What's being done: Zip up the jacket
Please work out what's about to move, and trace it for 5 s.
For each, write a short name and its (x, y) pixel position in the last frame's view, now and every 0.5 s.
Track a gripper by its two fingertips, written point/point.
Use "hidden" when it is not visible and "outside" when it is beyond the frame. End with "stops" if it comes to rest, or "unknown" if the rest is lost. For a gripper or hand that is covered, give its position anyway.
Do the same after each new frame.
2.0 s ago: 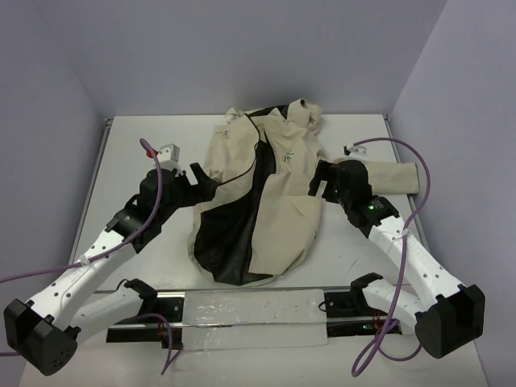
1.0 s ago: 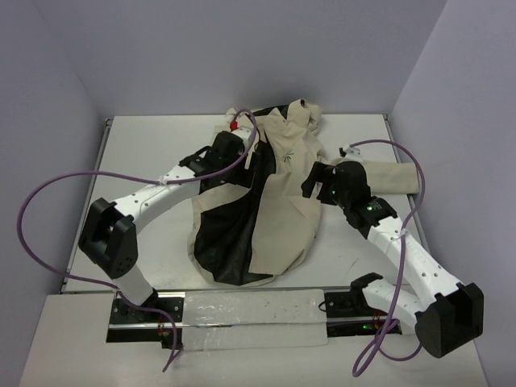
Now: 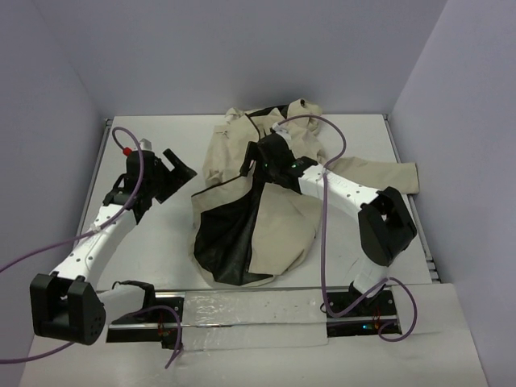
beige jacket with black lining: (268, 192) (268, 192) (272, 190) (277, 188) (277, 188) (276, 188) (273, 186) (270, 183) (270, 182) (267, 170) (250, 147)
robot's left gripper: (177, 188)/(195, 173) (186, 200)/(203, 186) (188, 192)/(206, 180) (197, 200)/(215, 189) (217, 213)/(237, 206) (234, 201)/(234, 201) (187, 157)/(187, 157) (189, 166)/(189, 166) (187, 166)/(187, 166) (177, 119)/(177, 119) (142, 86)/(142, 86)
robot's right gripper: (241, 170)/(265, 176) (249, 172)/(256, 174) (291, 188)/(296, 189) (281, 179)/(302, 183) (285, 176)/(309, 180) (292, 196)/(316, 199) (260, 233)/(282, 227) (257, 250)/(266, 247) (267, 233)/(267, 233) (335, 135)/(335, 135) (358, 120)/(358, 120)

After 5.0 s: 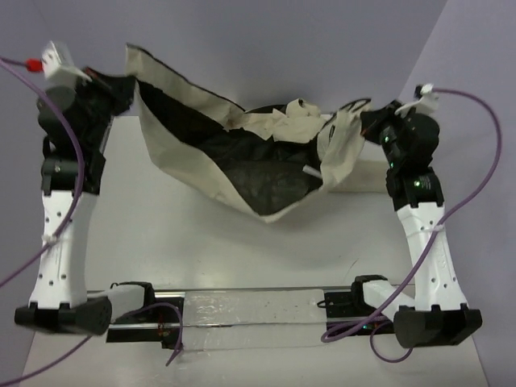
beige jacket with black lining: (250, 147) (264, 187) stops
robot's left gripper: (135, 77)/(135, 77) (227, 198)/(227, 198) (223, 209)/(223, 209) (219, 218)/(222, 217) (206, 212)/(229, 205) (196, 212)/(216, 200) (194, 213)/(214, 201) (197, 214)/(215, 201) (231, 210)/(240, 194) (237, 208)/(242, 199) (243, 204)/(247, 199)
robot's right gripper: (362, 112)/(362, 112) (302, 195)/(312, 197) (277, 169)/(299, 171) (232, 195)/(253, 197) (229, 198)/(245, 199) (227, 215)/(242, 214) (232, 218)/(240, 218) (233, 214)/(233, 214) (243, 194)/(243, 194) stops

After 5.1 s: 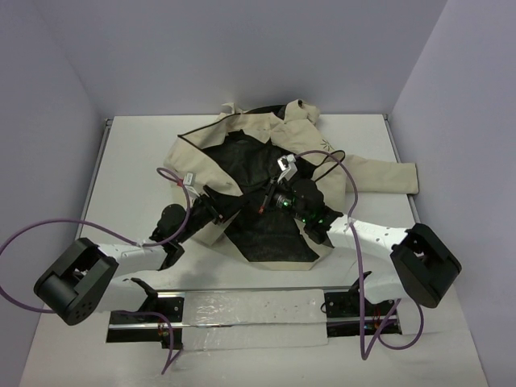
robot's left gripper: (243, 203)/(247, 198) (238, 196)/(240, 193) (236, 195)/(237, 193) (233, 194)/(234, 191) (235, 194)/(236, 193) (230, 189)/(230, 189) (225, 196)/(225, 196) (224, 195)/(224, 195) (224, 196)/(224, 196) (223, 194)/(223, 194) (221, 192)/(221, 192)
robot's right gripper: (240, 197)/(240, 197) (238, 197)/(238, 197) (237, 196)/(237, 196) (236, 198)/(236, 198) (237, 199)/(237, 199) (237, 209)/(254, 206) (293, 203)/(302, 202) (294, 207)/(316, 212) (302, 206)/(302, 206) (287, 203)/(287, 203) (284, 243)/(284, 243)

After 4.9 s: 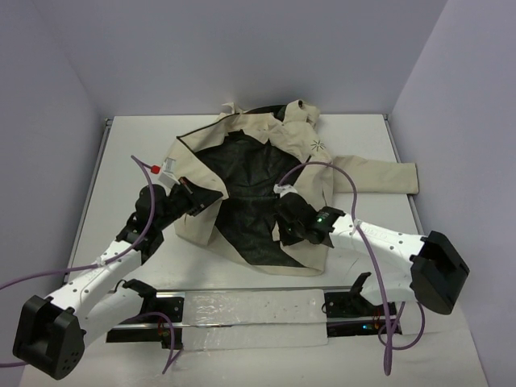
robot's right gripper: (282, 238)/(282, 238) (277, 242)/(287, 238) (260, 227)/(271, 222) (259, 220)/(268, 217) (260, 222)/(270, 219) (261, 221)/(271, 219) (266, 221)/(274, 218) (263, 220)/(267, 219) (261, 224)/(261, 224) (260, 235)/(260, 235) (263, 246)/(270, 242)

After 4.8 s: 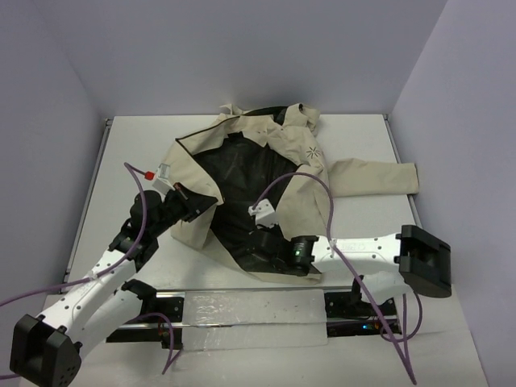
robot's right gripper: (262, 238)/(266, 236) (259, 245)/(269, 239) (256, 238)/(265, 235) (259, 229)/(265, 228) (259, 228)/(265, 226) (264, 241)/(272, 239) (258, 222)/(261, 221) (258, 227)/(265, 226) (257, 224)/(258, 223) (259, 222)/(259, 222) (264, 236)/(264, 236)

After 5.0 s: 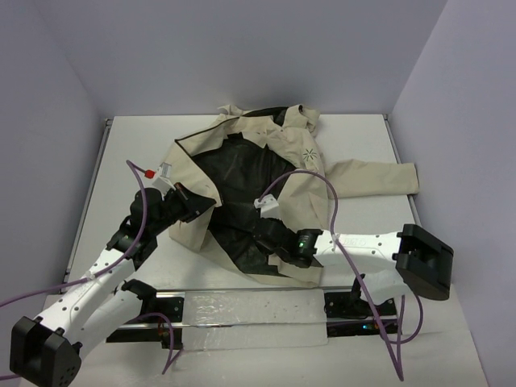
beige jacket with black lining: (262, 195) (262, 195) (262, 195) (261, 196) (261, 196) (261, 196) (261, 196) (261, 196) (261, 196) (261, 189) (260, 180)
robot's left gripper: (214, 200)/(214, 200) (214, 200)/(214, 200) (214, 200)/(214, 200) (215, 201)/(215, 201) (215, 201)/(215, 201) (214, 200)/(214, 200) (214, 201)/(214, 201) (212, 202)/(212, 202) (212, 203)/(212, 203) (214, 206)/(214, 206) (223, 192)/(223, 192)
robot's right gripper: (264, 237)/(264, 237) (264, 238)/(265, 238) (261, 244)/(261, 243) (255, 277)/(263, 267) (249, 255)/(265, 250) (251, 265)/(265, 263) (252, 262)/(261, 261) (253, 260)/(262, 260) (278, 228)/(303, 231) (292, 209)/(303, 212) (287, 176)/(298, 179)

